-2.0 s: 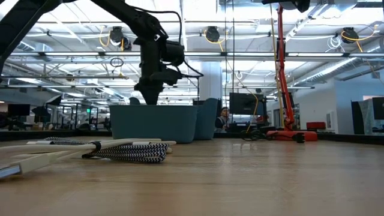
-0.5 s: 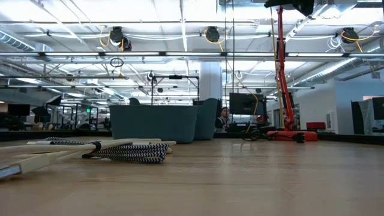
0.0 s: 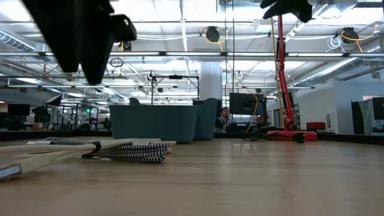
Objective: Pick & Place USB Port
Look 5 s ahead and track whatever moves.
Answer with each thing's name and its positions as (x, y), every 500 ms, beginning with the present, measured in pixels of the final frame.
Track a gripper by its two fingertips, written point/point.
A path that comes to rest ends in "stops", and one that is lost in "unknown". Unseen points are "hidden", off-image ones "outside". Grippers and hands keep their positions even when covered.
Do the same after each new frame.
black-and-white braided cable: (106, 149) (106, 149) (106, 149) (89, 148) (84, 138) (114, 91) (129, 70) (135, 67) (133, 68) (157, 95) (164, 99)
white USB cable: (75, 155) (75, 155) (75, 155) (67, 154) (75, 147) (125, 117) (154, 99) (169, 89) (197, 166) stops
robot's left gripper: (99, 82)/(79, 72) (103, 122)/(77, 125) (104, 129)/(98, 129) (80, 154)/(59, 159) (66, 139)/(65, 139) (108, 73)/(108, 73) (132, 73)/(132, 73) (135, 70)/(135, 70) (133, 70)/(133, 71) (153, 95)/(153, 95) (160, 100)/(160, 100)
robot's right gripper: (259, 11)/(262, 20) (262, 23)/(264, 32) (264, 15)/(266, 26) (267, 9)/(268, 21) (264, 3)/(265, 16) outside/(261, 11) outside/(261, 11) outside/(261, 11) outside/(261, 11) outside/(264, 6) outside

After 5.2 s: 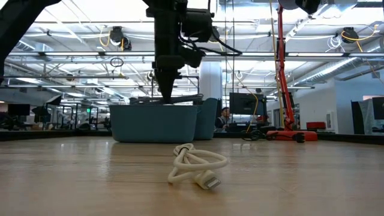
white USB cable: (197, 166) (197, 166) (197, 166) (197, 166) (197, 166) (197, 166) (197, 166) (197, 166) (197, 166) (192, 143) (184, 104)
robot's left gripper: (166, 101)/(166, 101) (151, 117)/(150, 117) (150, 122)/(149, 123) (165, 90)/(169, 89) (183, 48)/(192, 34) (237, 25)/(265, 2) (218, 73)/(239, 63) (195, 110)/(202, 109) (190, 115)/(204, 112) (169, 144)/(205, 143) (170, 172)/(175, 172)
robot's right gripper: outside outside outside outside (282, 5)/(283, 16) (300, 5)/(297, 18) (311, 0)/(305, 13) (318, 2)/(311, 15) stops

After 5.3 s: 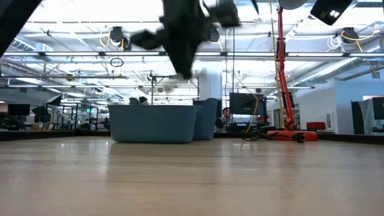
white USB cable: (179, 81) (154, 77) (172, 100) hidden hidden hidden hidden hidden hidden hidden hidden
robot's left gripper: (177, 89)/(178, 89) (156, 74)/(156, 74) (169, 99)/(169, 99) (161, 112)/(161, 112) (154, 120)/(154, 121) (160, 104)/(158, 106) (162, 56)/(162, 56) (130, 115)/(130, 115) (139, 121)/(139, 121) (157, 104)/(157, 104) (203, 44)/(203, 44)
robot's right gripper: outside/(313, 12) outside outside/(288, 10) outside/(287, 11) outside/(287, 10) outside/(287, 11) (287, 2)/(288, 14) (287, 2)/(288, 14) (287, 2)/(288, 14) (287, 2)/(288, 14) (296, 16)/(296, 16)

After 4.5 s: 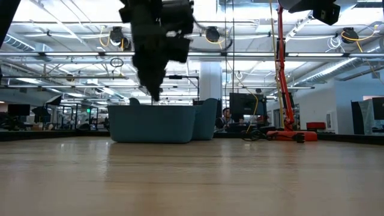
robot's left gripper: (157, 104)/(157, 104) (203, 44)/(203, 44) (204, 42)/(204, 42) (207, 40)/(207, 40) (209, 39)/(209, 39) (208, 39)/(208, 39) (206, 40)/(207, 40) (206, 40)/(207, 40) (206, 41)/(206, 41) (206, 40)/(206, 40) (217, 29)/(217, 29)
robot's right gripper: (287, 2)/(288, 14) (296, 16)/(296, 16) (309, 28)/(309, 28) (312, 55)/(312, 55) (307, 69)/(307, 69) (303, 82)/(303, 82) (303, 98)/(303, 98) (303, 95)/(303, 95) (299, 77)/(299, 77) (298, 78)/(298, 78) (296, 64)/(296, 64)

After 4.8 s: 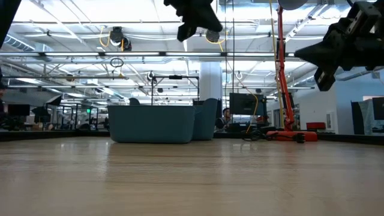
robot's left gripper: (219, 30)/(219, 30) (179, 36)/(179, 36) (140, 50)/(140, 50) (113, 78)/(113, 78) (105, 45)/(105, 45) (101, 65)/(101, 65) (101, 73)/(101, 73) (102, 70)/(102, 70) stops

